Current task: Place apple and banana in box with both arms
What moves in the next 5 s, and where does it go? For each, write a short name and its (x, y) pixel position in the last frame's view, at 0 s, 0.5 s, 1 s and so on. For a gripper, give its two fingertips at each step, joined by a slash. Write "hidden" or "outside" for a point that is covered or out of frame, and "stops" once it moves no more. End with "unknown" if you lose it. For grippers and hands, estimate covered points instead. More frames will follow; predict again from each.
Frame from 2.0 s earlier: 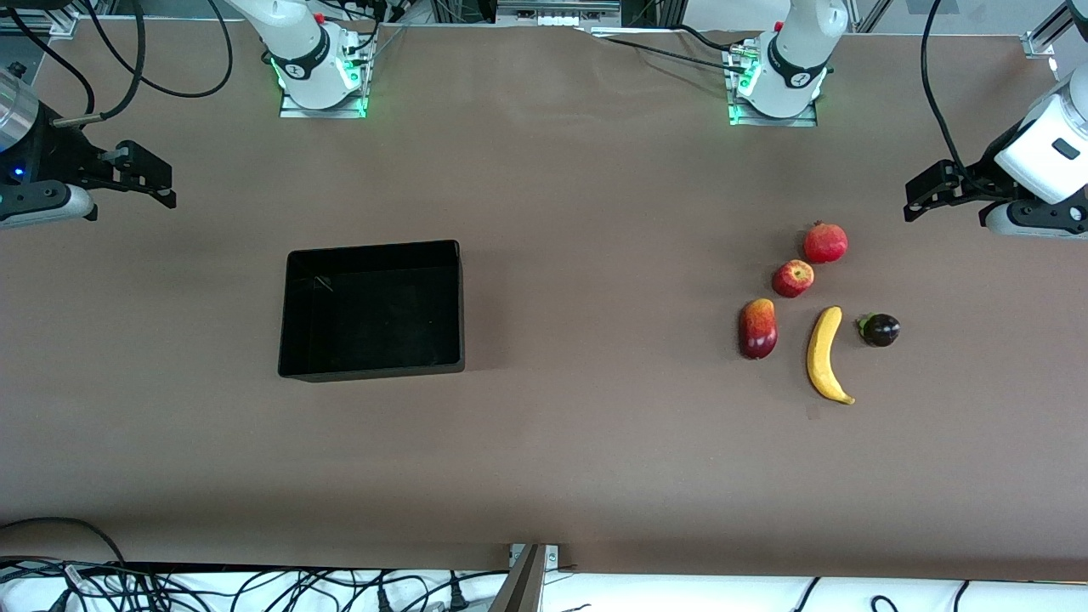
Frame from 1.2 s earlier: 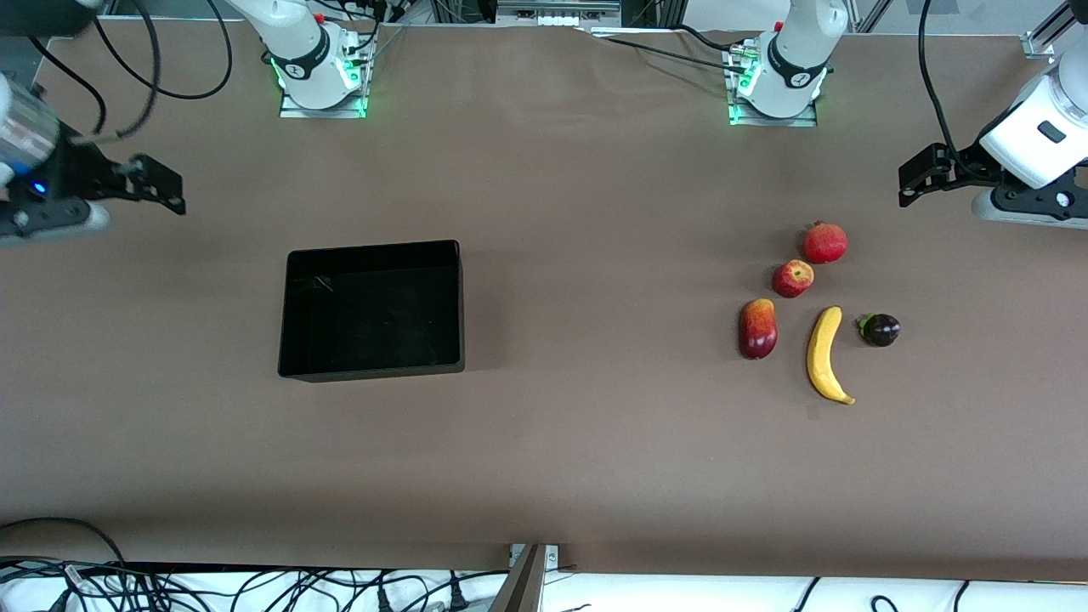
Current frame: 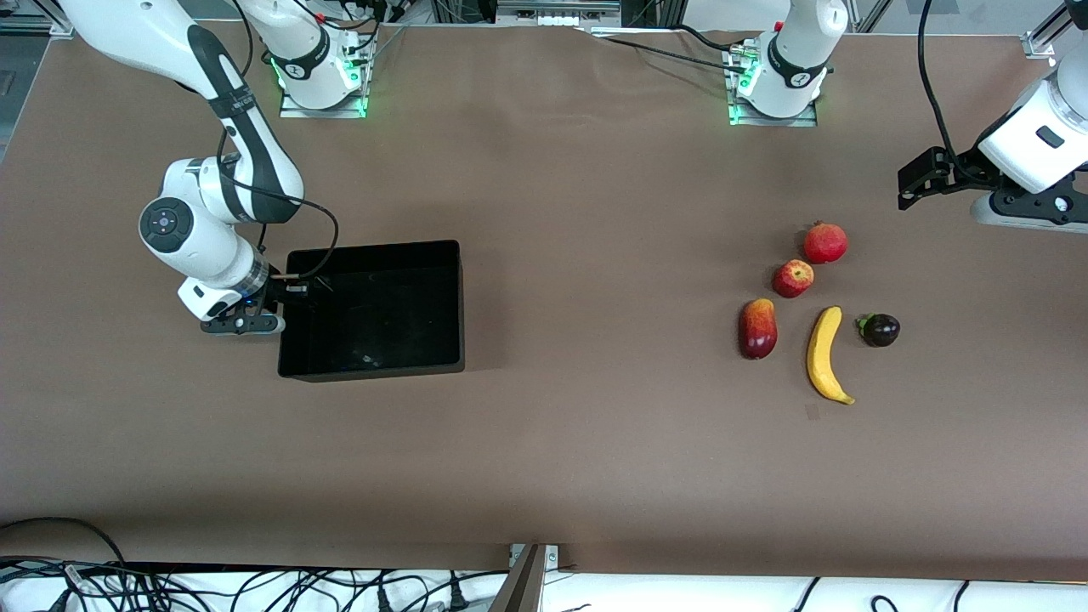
black box: (372, 311) (398, 310) (481, 309) (584, 308) (661, 308) stops
robot's right gripper: (275, 309)/(311, 308) (308, 309)/(310, 309) (417, 294)/(420, 294) (555, 289)/(558, 289) (574, 297)/(577, 297) (572, 301)/(586, 301) (506, 303)/(557, 305) (339, 259)/(402, 259) (249, 201)/(314, 196) (143, 215)/(208, 206) (120, 215)/(187, 207)

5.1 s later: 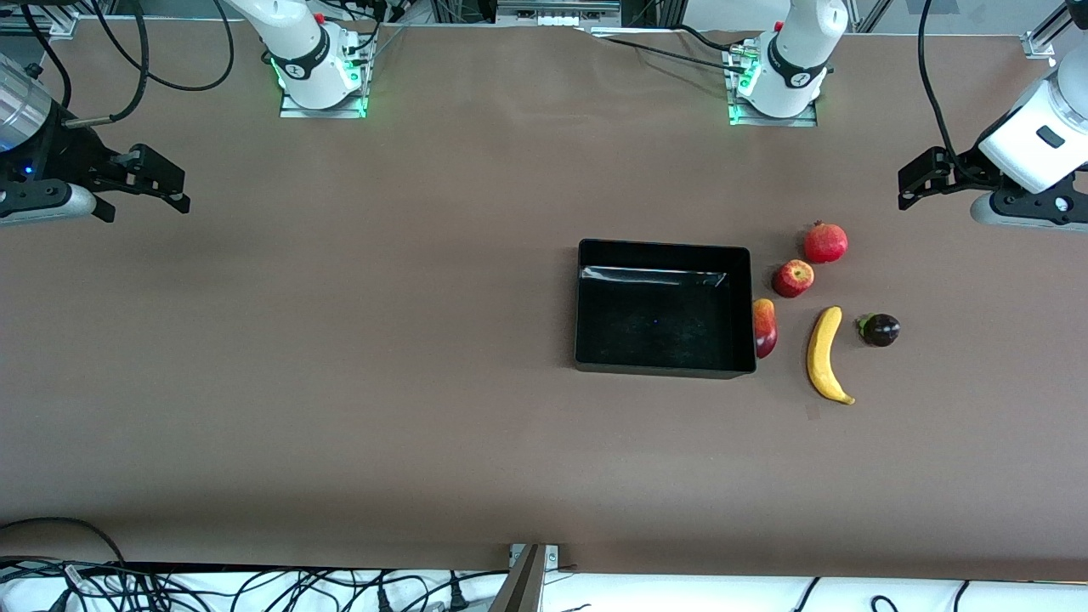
red apple: (792, 277) (792, 277) (792, 277) (792, 277) (792, 277) (792, 271) hidden hidden hidden (694, 291) (694, 291)
robot's left gripper: (902, 202)/(975, 207) (872, 210)/(938, 217) (810, 265)/(862, 271) (777, 265)/(822, 271) (779, 274)/(817, 280) (798, 273)/(832, 279) (707, 262)/(746, 265) (679, 291)/(713, 294) (677, 286)/(713, 289) (711, 296)/(761, 298) (807, 333)/(858, 341)
robot's right gripper: (116, 215)/(184, 207) (102, 216)/(172, 209) (108, 227)/(176, 221) stops

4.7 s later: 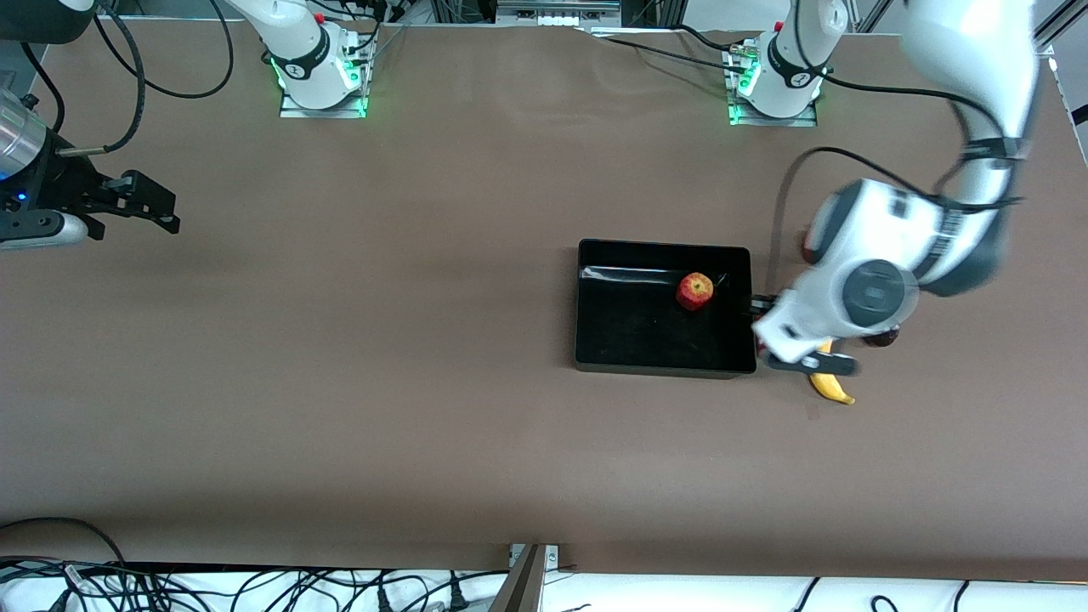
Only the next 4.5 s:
yellow banana: (826, 355) (826, 355) (826, 355) (821, 346) (758, 326) hidden hidden hidden hidden (632, 315)
robot's left gripper: (756, 307)/(810, 311) (804, 342)/(852, 352) (804, 344)/(833, 350) (808, 336)/(825, 341) (709, 307)/(728, 311) (620, 299)/(636, 301) (636, 310)/(678, 313) (754, 277)/(819, 274) (894, 233)/(966, 235) (896, 203)/(967, 203)

